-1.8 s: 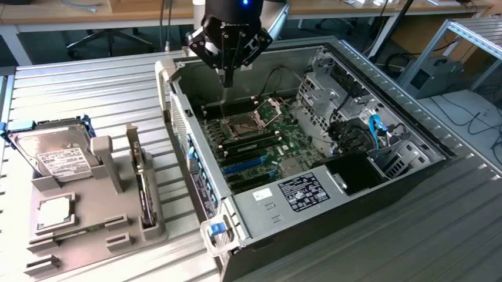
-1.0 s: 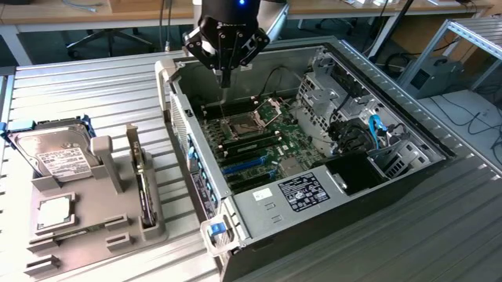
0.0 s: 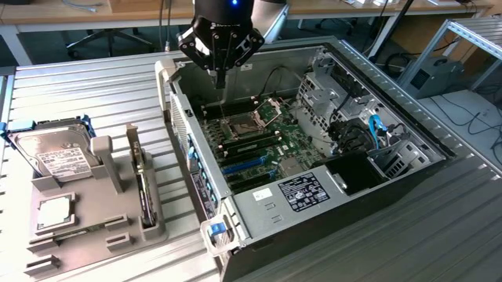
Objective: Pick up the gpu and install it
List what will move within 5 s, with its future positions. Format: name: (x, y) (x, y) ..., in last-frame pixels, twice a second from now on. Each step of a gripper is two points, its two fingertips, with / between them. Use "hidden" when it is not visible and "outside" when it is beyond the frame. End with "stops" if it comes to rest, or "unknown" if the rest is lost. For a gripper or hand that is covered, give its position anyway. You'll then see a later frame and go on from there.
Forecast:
gripper: (220, 85)/(219, 85) (218, 86)/(218, 86) (216, 86)/(216, 86) (215, 86)/(215, 86) (213, 87)/(212, 87) (209, 87)/(209, 87) (206, 88)/(205, 88) (203, 88)/(203, 88) (201, 89)/(200, 89) (198, 89)/(197, 89) (195, 90)/(194, 90)

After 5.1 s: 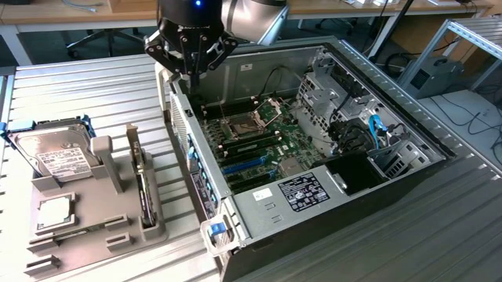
gripper: (194, 90)/(194, 90) (191, 90)/(191, 90) (188, 91)/(188, 91) (185, 91)/(185, 91) (181, 92)/(181, 92) (177, 93)/(176, 93) (173, 94)/(172, 94) (169, 94)/(169, 94) (166, 95)/(166, 95) (162, 95)/(162, 95) (159, 96)/(158, 96)

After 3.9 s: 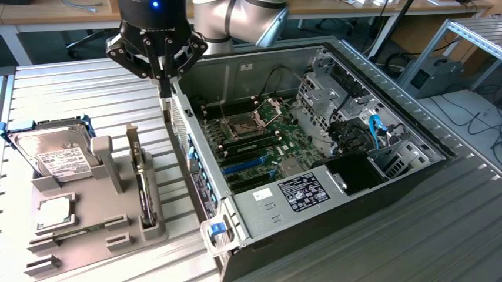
gripper: (167, 95)/(166, 95) (163, 95)/(163, 95) (159, 96)/(159, 96) (156, 96)/(156, 96) (154, 97)/(154, 97) (152, 97)/(151, 97) (150, 98)/(149, 98) (149, 98)/(148, 98) (146, 98)/(145, 98) (142, 99)/(141, 99) (136, 100)/(135, 100)

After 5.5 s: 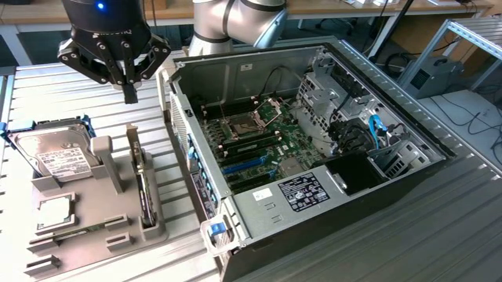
gripper: (132, 101)/(132, 101) (131, 101)/(131, 101) (131, 101)/(131, 101) (132, 102)/(131, 102) (132, 104)/(131, 104) (132, 105)/(132, 105) (133, 106)/(132, 107) (133, 108)/(133, 109) (134, 110)/(133, 110) stops

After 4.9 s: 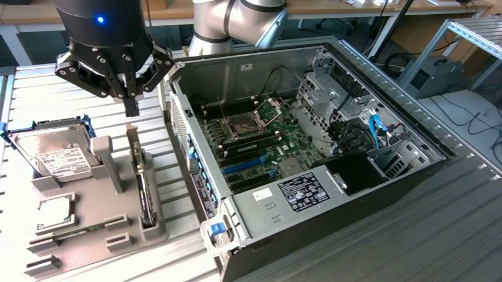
gripper: (134, 113)/(134, 113) (135, 115)/(134, 115) (136, 118)/(135, 118) (136, 120)/(136, 120) (137, 123)/(137, 124) (138, 127)/(138, 127) (139, 130)/(139, 131) (140, 134)/(139, 134) (141, 138)/(140, 138) (142, 141)/(141, 141) (143, 144)/(142, 145)

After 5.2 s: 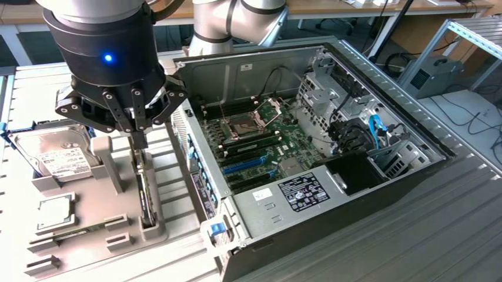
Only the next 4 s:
gripper: (143, 145)/(142, 145) (143, 145)/(142, 145) (143, 145)/(142, 145) (144, 145)/(142, 145) (153, 143)/(131, 147) (158, 141)/(126, 147) (157, 143)/(126, 149) (156, 146)/(126, 152) (156, 149)/(126, 155)

